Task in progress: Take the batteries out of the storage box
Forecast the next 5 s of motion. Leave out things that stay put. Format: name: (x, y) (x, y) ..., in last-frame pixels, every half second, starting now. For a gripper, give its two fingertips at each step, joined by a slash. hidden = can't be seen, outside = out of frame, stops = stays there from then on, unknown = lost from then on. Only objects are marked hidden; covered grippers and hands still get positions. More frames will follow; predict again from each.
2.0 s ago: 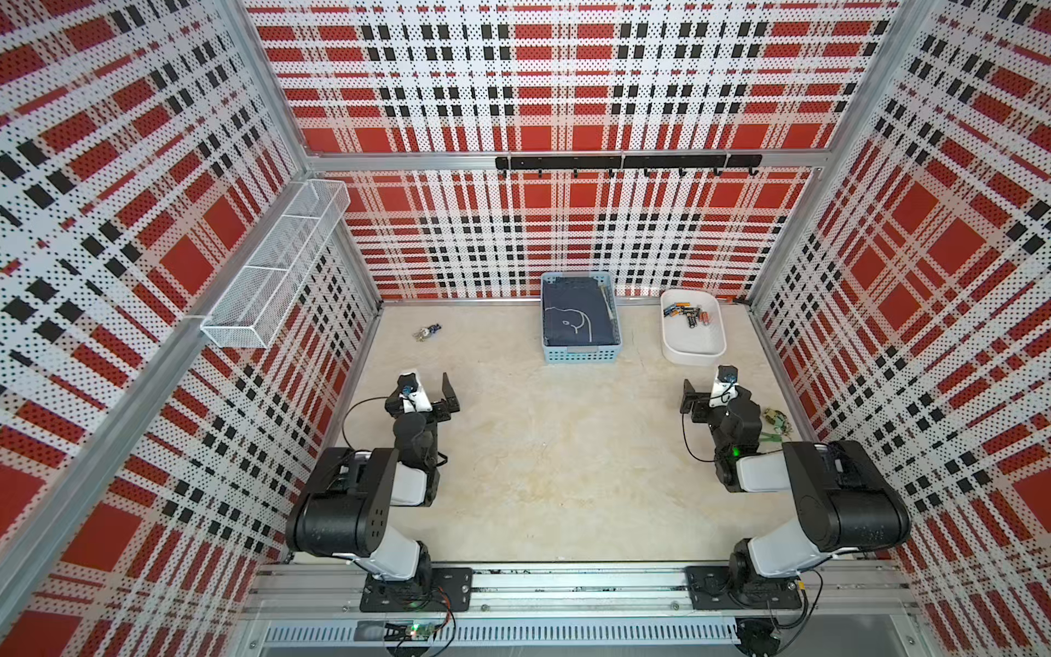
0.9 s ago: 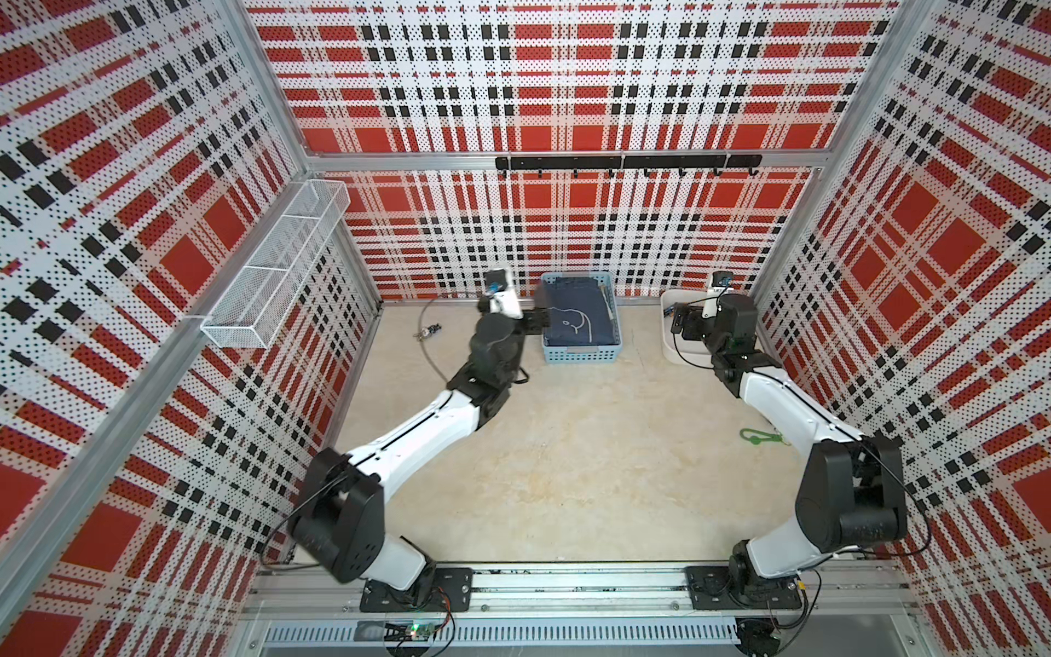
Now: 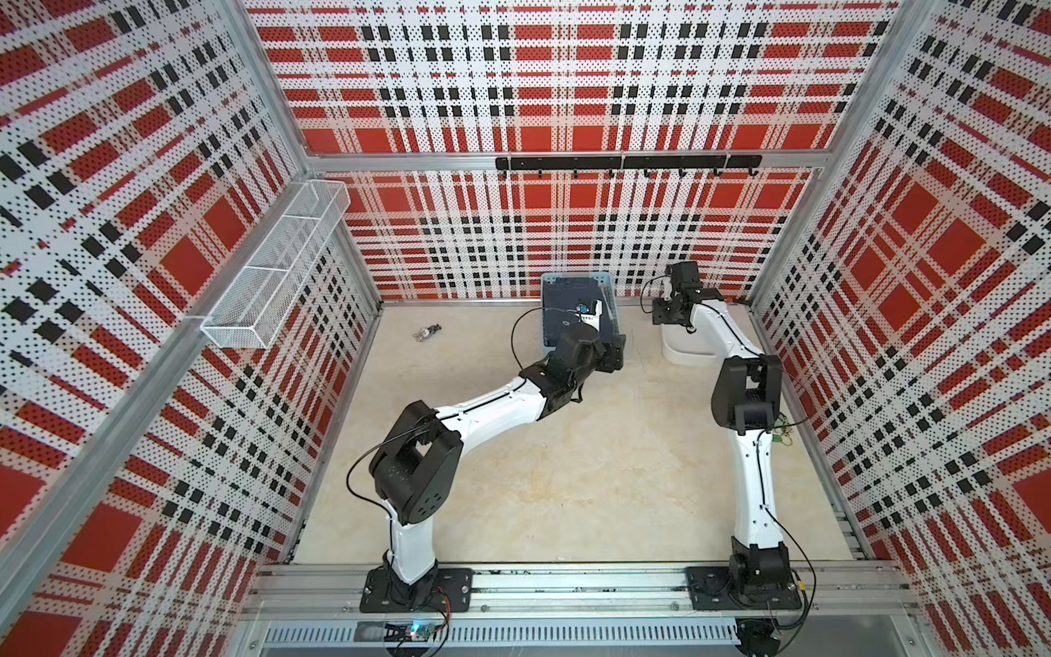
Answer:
white storage box: (693, 325) (695, 327) (698, 342) (660, 401) (604, 412) stops
robot's left gripper: (594, 334)/(625, 338) (581, 340)/(612, 342) (553, 335)/(584, 334) (488, 385)/(518, 378) (456, 421)/(486, 410) (456, 414)/(486, 403) (531, 359)/(561, 355) (527, 398)/(554, 393) (520, 397)/(547, 391) (523, 392)/(551, 386) (575, 367)/(599, 363)
robot's right gripper: (656, 313)/(674, 313) (661, 330)/(665, 330) (664, 340)/(667, 340) (621, 404)/(624, 404) (567, 419)/(571, 419) (549, 416)/(573, 414) (594, 372)/(612, 370) (594, 410)/(607, 405) (597, 413)/(606, 410) (597, 410)/(603, 408) (652, 377)/(659, 377)

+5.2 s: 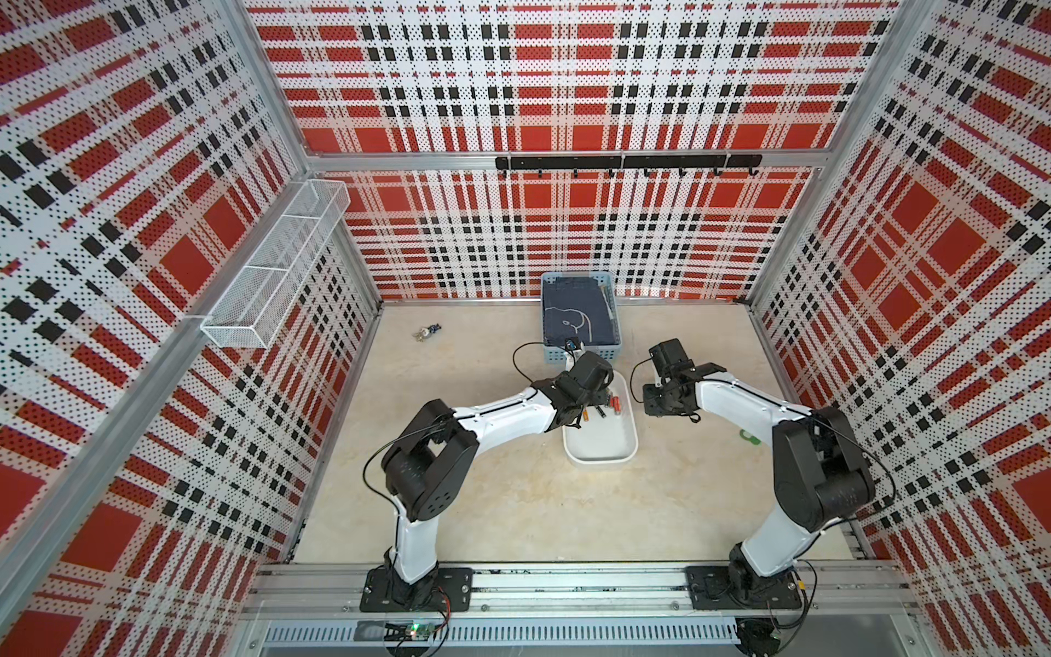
robot's left gripper: (580, 386)/(601, 383) (583, 402)/(603, 400) (583, 404)/(598, 403) (580, 405)/(595, 403) (578, 408)/(590, 407) (583, 406)/(591, 405) (578, 406)/(590, 407) (574, 408)/(588, 409) (579, 406)/(583, 406) (546, 368)/(551, 368) (520, 398)/(523, 398)
robot's right gripper: (652, 405)/(659, 405) (644, 409)/(651, 409) (643, 398)/(657, 398) (663, 381)/(684, 382) (670, 425)/(692, 427) stops

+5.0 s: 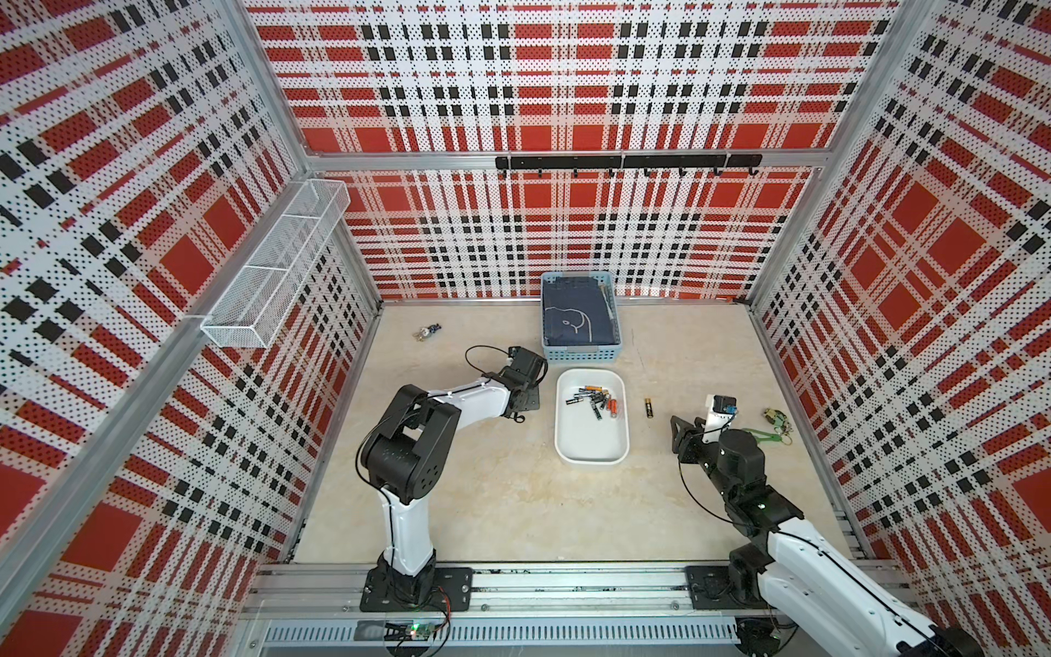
small black battery: (598, 412) (598, 412) (598, 412) hidden hidden hidden hidden hidden hidden (665, 407) (665, 407)
robot's left gripper: (519, 398)/(523, 398) (523, 398)/(529, 397) (519, 373)/(536, 371) (501, 388)/(523, 386) (512, 385)/(535, 384) (514, 384)/(537, 384) (513, 382)/(536, 381) (527, 364)/(551, 365) (540, 374)/(563, 379) stops
robot's right gripper: (673, 419)/(696, 420) (669, 420)/(692, 420) (588, 379)/(609, 374) (583, 409)/(602, 405) (587, 415)/(603, 412) (589, 408)/(598, 407) (592, 406)/(597, 406) (644, 384)/(649, 384) (663, 410)/(668, 410) (663, 403)/(668, 403) (661, 401)/(673, 402)

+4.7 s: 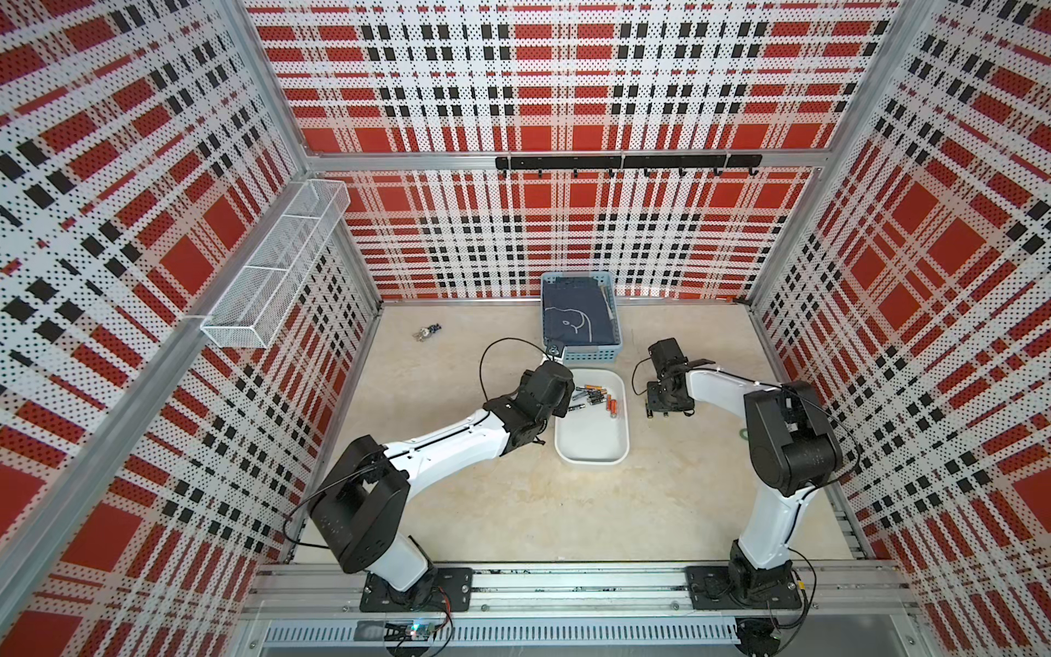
robot's left gripper: (541, 377)/(565, 384) (556, 367)/(579, 375) (593, 379)/(608, 388) (578, 393)/(591, 404) (572, 396)/(582, 405) (571, 397)/(580, 405) (567, 394)/(582, 399) (566, 408)/(584, 410) (568, 411)/(582, 412) (573, 407)/(577, 407) (565, 383)/(569, 384)
robot's right gripper: (662, 402)/(669, 403) (661, 388)/(679, 389) (661, 432)/(681, 431) (671, 436)/(690, 433) stops

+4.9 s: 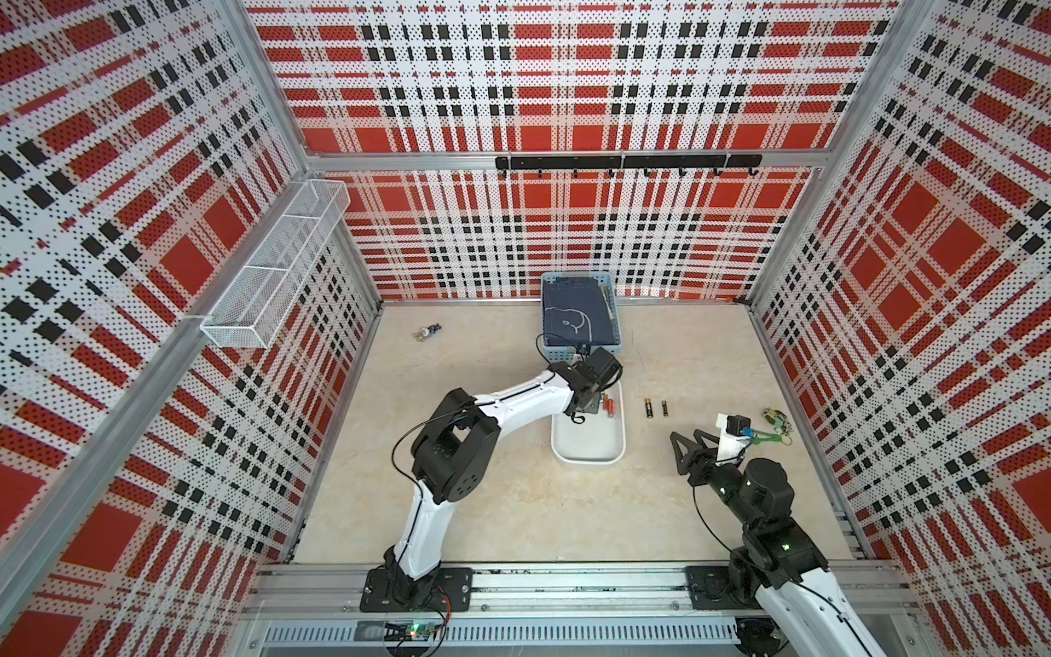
robot's left gripper: (572, 396)/(576, 396) (508, 395)/(512, 395) (505, 396)/(509, 396) (499, 397)/(512, 398) (500, 375)/(518, 376) (457, 407)/(477, 404) (466, 416)/(486, 414) (476, 418)/(494, 417) stops
robot's right gripper: (671, 436)/(693, 433) (672, 435)/(695, 433) (671, 435)/(696, 434) (660, 425)/(684, 425) (589, 388)/(610, 387) (574, 388)/(592, 389) (581, 396)/(599, 397) (584, 393)/(602, 394) (586, 394)/(595, 394) stops

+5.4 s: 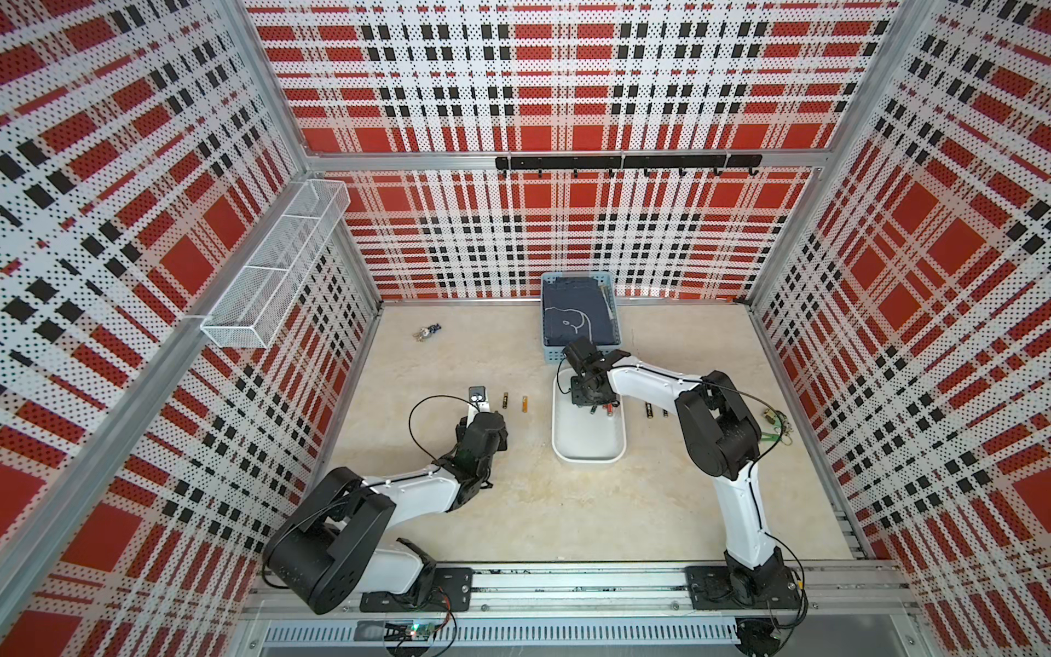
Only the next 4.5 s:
black battery: hidden hidden (588, 399) (588, 407) (588, 408) (588, 409) (586, 409) (617, 378) (674, 398) (684, 410)
robot's left gripper: (477, 416)/(496, 415) (477, 416)/(496, 414) (476, 416)/(496, 414) (476, 416)/(496, 414) (476, 415)/(496, 414) (476, 416)/(497, 414) (477, 416)/(497, 414) (489, 386)/(510, 385) (532, 365)/(553, 368) (534, 374)/(554, 378)
robot's right gripper: (585, 396)/(591, 396) (584, 391)/(591, 391) (607, 367)/(614, 368) (591, 388)/(601, 388) (587, 396)/(598, 396) (582, 399)/(592, 399) (582, 398)/(587, 398) (608, 353)/(614, 354) (689, 392)/(695, 394) (682, 401)/(688, 402)

